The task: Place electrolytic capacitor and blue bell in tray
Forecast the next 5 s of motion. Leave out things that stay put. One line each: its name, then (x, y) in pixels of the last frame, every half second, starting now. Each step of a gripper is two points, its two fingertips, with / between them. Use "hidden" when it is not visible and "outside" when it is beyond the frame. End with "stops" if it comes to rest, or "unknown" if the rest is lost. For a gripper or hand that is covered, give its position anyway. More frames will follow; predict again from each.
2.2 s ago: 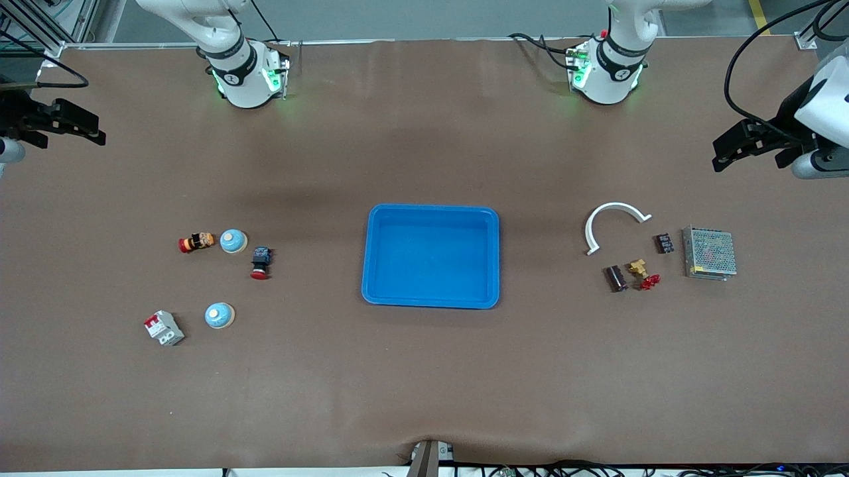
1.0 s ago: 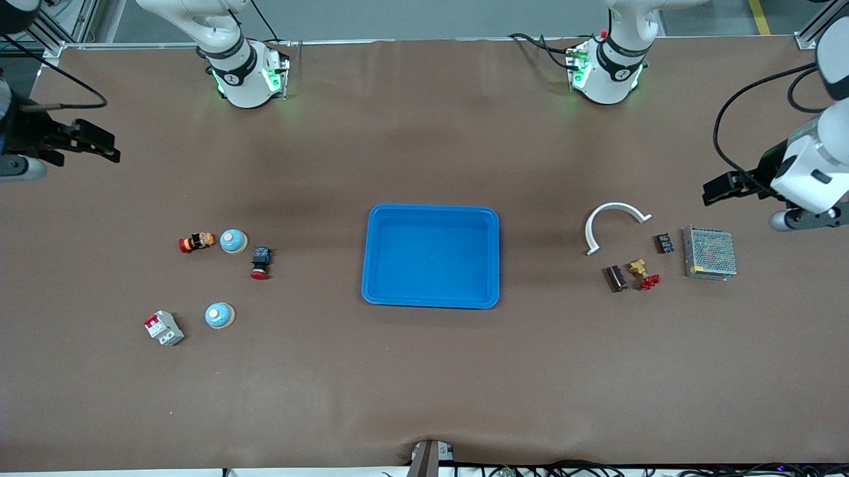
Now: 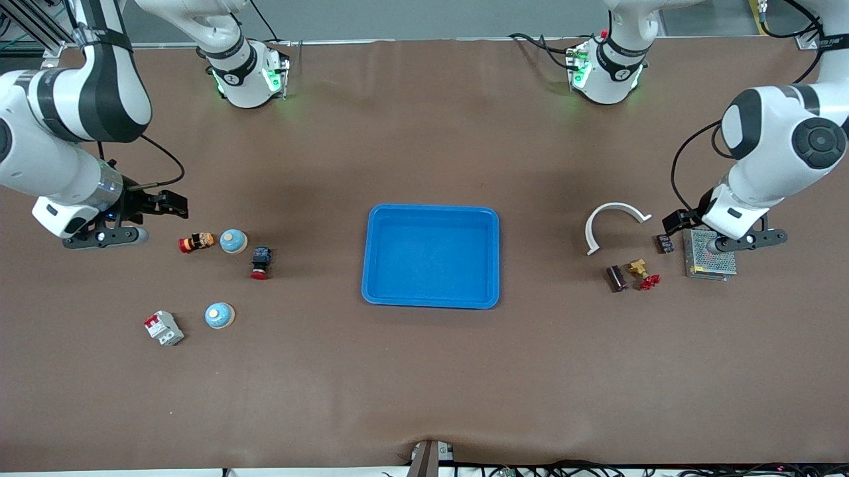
short black capacitor: (663, 244) (663, 244) (663, 244) (663, 244) (663, 244) (663, 244) (635, 238) (571, 235) hidden hidden hidden
robot's left gripper: (670, 233)/(709, 227) (664, 242)/(698, 236) (656, 249)/(682, 245) (658, 247)/(682, 243) (655, 245)/(675, 241) (657, 244)/(669, 242) (639, 241)/(651, 238) (575, 235)/(587, 230) (511, 237)/(523, 231) (483, 237)/(495, 231) (474, 238)/(484, 232)
robot's right gripper: (143, 220)/(185, 214) (158, 222)/(198, 217) (172, 224)/(210, 219) (183, 232)/(219, 225) (191, 237)/(227, 230) (197, 239)/(231, 232) (208, 245)/(241, 237) (211, 246)/(244, 237) stops

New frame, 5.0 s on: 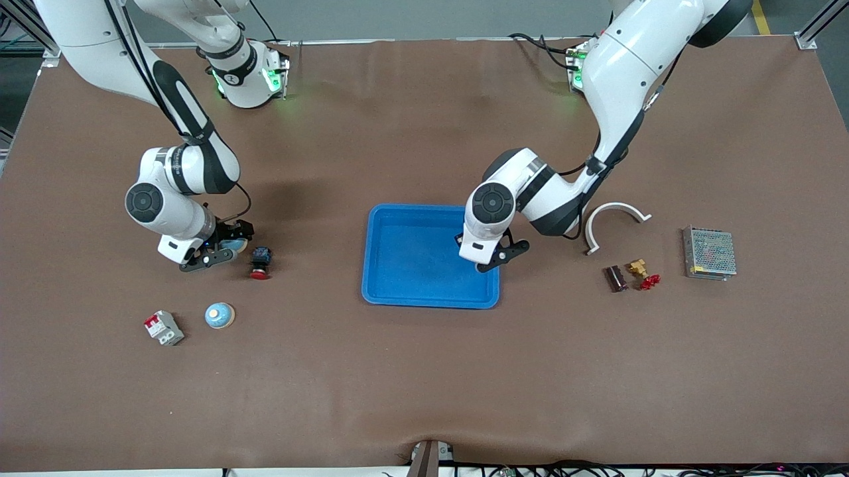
blue bell: (233, 241) (233, 241) (233, 241) (228, 241) (229, 241) (274, 238) (349, 233) (391, 232) (401, 237) stops
robot's left gripper: (474, 238)/(485, 232) (470, 237)/(482, 231) (466, 255)/(496, 238) (530, 262)/(565, 245) (587, 272)/(622, 254) (604, 277)/(632, 264) (607, 275)/(625, 266) (609, 275)/(622, 269) (607, 277)/(619, 271) (598, 279)/(610, 274) (553, 272)/(565, 266)
robot's right gripper: (216, 246)/(248, 237) (221, 246)/(245, 238) (222, 246)/(244, 239) (212, 244)/(234, 237) (199, 242)/(226, 238) (264, 232)/(291, 234) (338, 228)/(364, 234) (385, 226)/(408, 233) (387, 233)/(409, 240) (390, 240)/(412, 246) (393, 238)/(414, 245)

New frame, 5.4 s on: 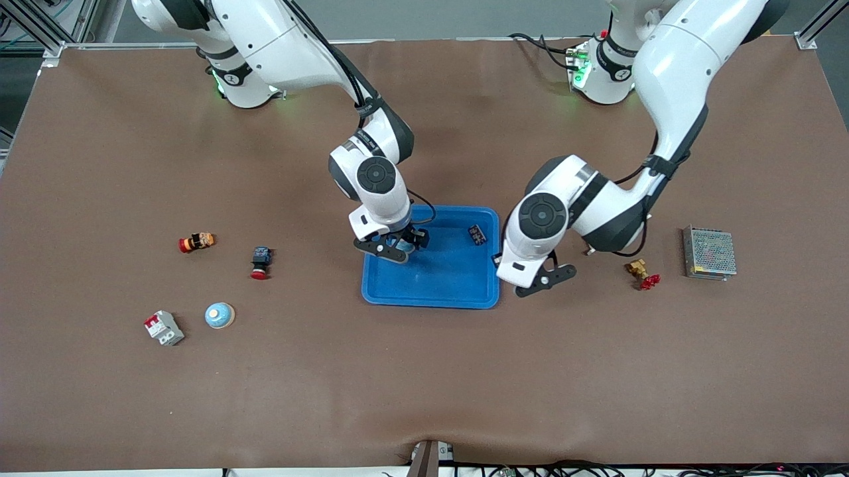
robot's left gripper: (512, 261)/(524, 256) (478, 261)/(490, 257) (455, 260)/(467, 257) (459, 262)/(471, 260) (459, 266)/(476, 262) (452, 277)/(487, 270) (471, 287)/(508, 277) (510, 296)/(551, 285) (572, 291)/(617, 279) (649, 272)/(698, 257) (690, 237)/(745, 224)
robot's right gripper: (390, 237)/(417, 245) (388, 237)/(419, 247) (369, 234)/(404, 242) (306, 250)/(345, 253) (230, 284)/(271, 278) (195, 300)/(235, 289) (188, 318)/(224, 301) (190, 327)/(224, 306) (197, 330)/(228, 308) (202, 329)/(232, 306) (203, 326)/(232, 303)

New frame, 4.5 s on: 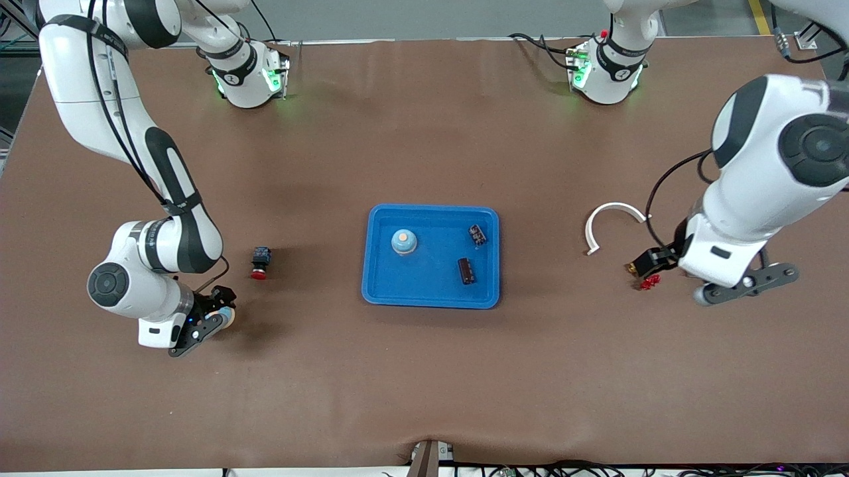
blue bell: (219, 315) (219, 315) (219, 315) (220, 315) (219, 317) (215, 319) (227, 319) (271, 305) (316, 293) (351, 286) (375, 281)
robot's left gripper: (645, 274)/(693, 260) (688, 240)/(743, 227) (707, 210)/(765, 200) (739, 181)/(800, 173) (743, 165)/(803, 158) (737, 165)/(795, 159) (735, 165)/(794, 159) stops
robot's right gripper: (201, 329)/(231, 306) (203, 326)/(232, 303) (205, 326)/(233, 303) (208, 324)/(233, 304) (211, 323)/(232, 306) (211, 325)/(231, 309) (215, 322)/(239, 310) (257, 306)/(284, 300) (311, 286)/(338, 286) (349, 278)/(376, 280) (365, 278)/(390, 280)

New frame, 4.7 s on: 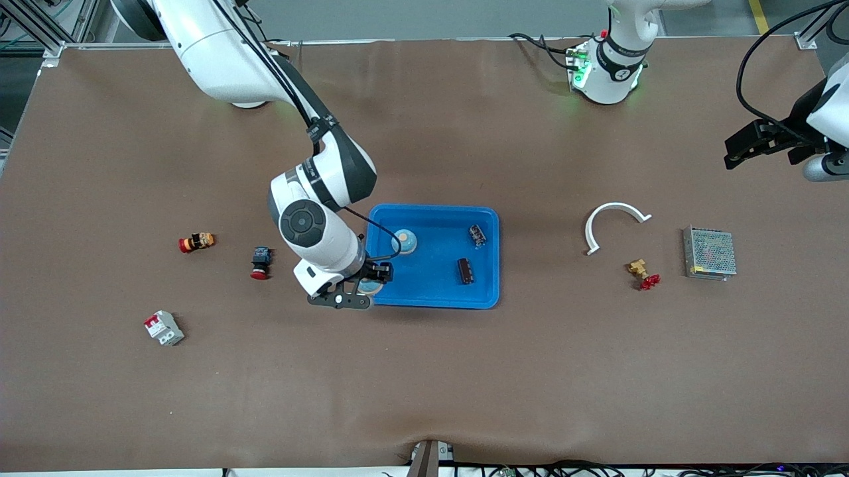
blue bell: (369, 282) (382, 280) (394, 277) (400, 276) stops
robot's right gripper: (358, 277)/(384, 279) (373, 276)/(398, 278) (383, 274)/(408, 275) (387, 275)/(411, 276) (392, 274)/(416, 275) (386, 274)/(420, 276) (380, 270)/(415, 272) (348, 236)/(389, 239) (267, 181)/(313, 182) (178, 157)/(228, 155) (113, 161)/(163, 158)

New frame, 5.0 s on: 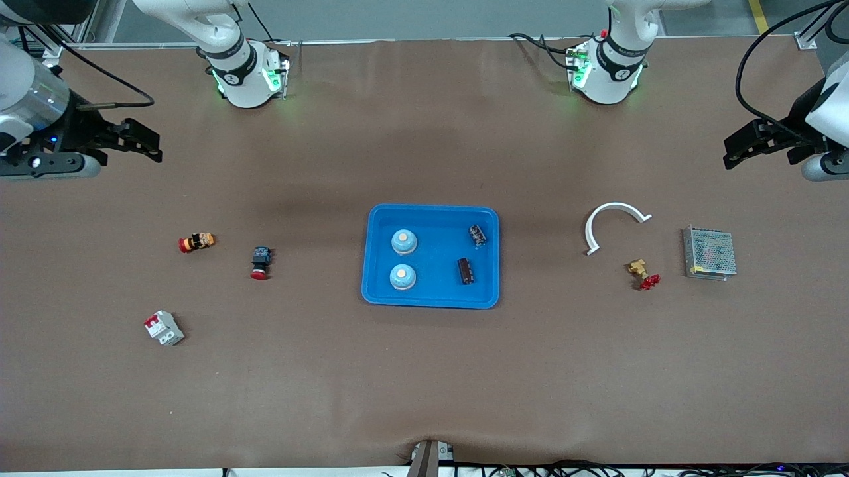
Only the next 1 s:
robot's right gripper: (111, 161)/(160, 158) (87, 166)/(135, 162) (86, 167)/(135, 163)

